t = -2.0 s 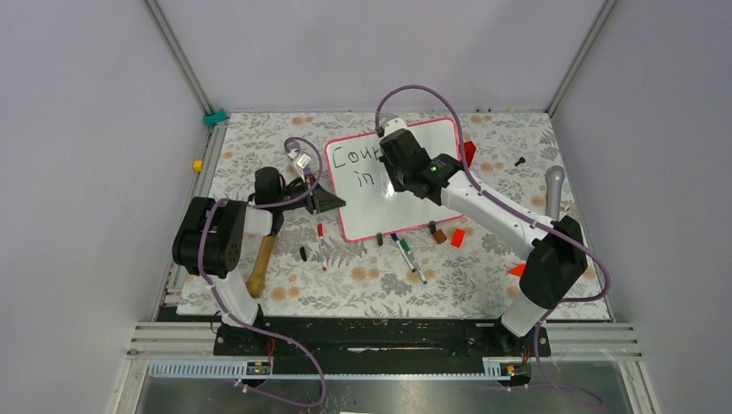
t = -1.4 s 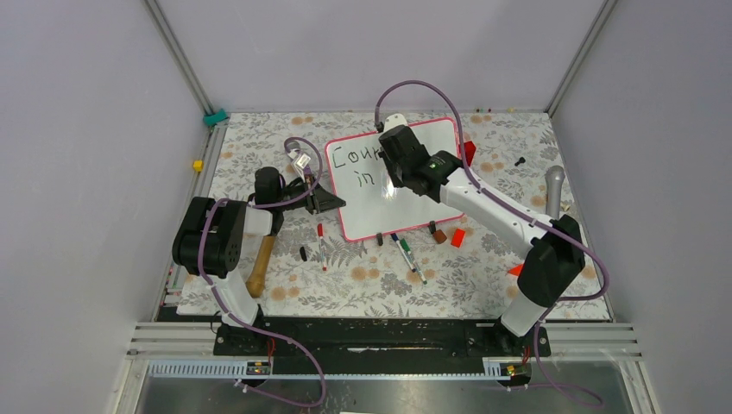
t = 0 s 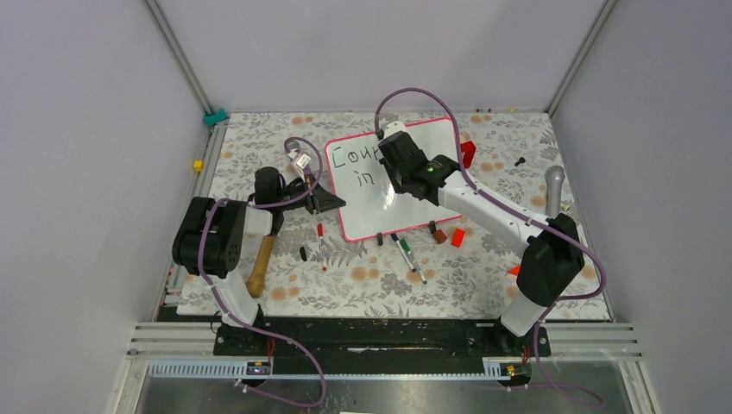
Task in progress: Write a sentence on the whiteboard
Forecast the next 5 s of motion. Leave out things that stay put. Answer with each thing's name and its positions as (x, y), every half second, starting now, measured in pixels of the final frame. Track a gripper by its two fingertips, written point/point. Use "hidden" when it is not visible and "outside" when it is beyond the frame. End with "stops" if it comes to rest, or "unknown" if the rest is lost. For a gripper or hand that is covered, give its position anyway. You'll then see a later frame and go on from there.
black marker: (385, 162) (385, 158) (385, 153) (394, 152) stops

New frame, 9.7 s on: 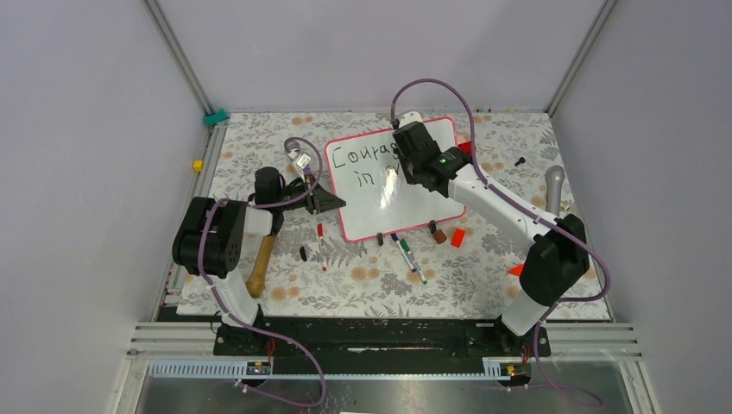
black marker: (399, 153) (398, 151) (405, 153) (413, 155) (421, 158) (422, 158) (421, 159) (420, 160) (419, 158) stops

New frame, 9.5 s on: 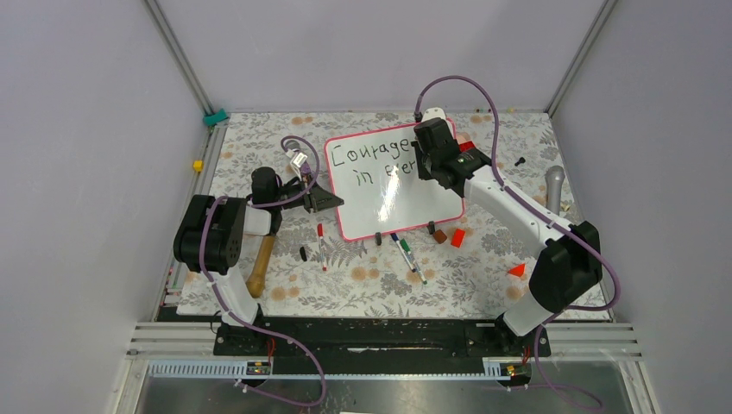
black marker: (417, 145) (417, 145) (417, 148) (417, 151) (421, 151) (430, 150) (430, 182) (411, 177) (425, 145) (406, 163) (387, 178)
robot's right gripper: (426, 166)/(429, 165) (427, 166)/(430, 165) (427, 170)/(430, 169) (425, 174)/(428, 174) (422, 176)/(425, 175) (426, 170)/(429, 170) (430, 183)/(433, 183) (407, 178)/(410, 178) (429, 149)/(431, 150) (417, 175)/(420, 175) (386, 192)/(389, 191)

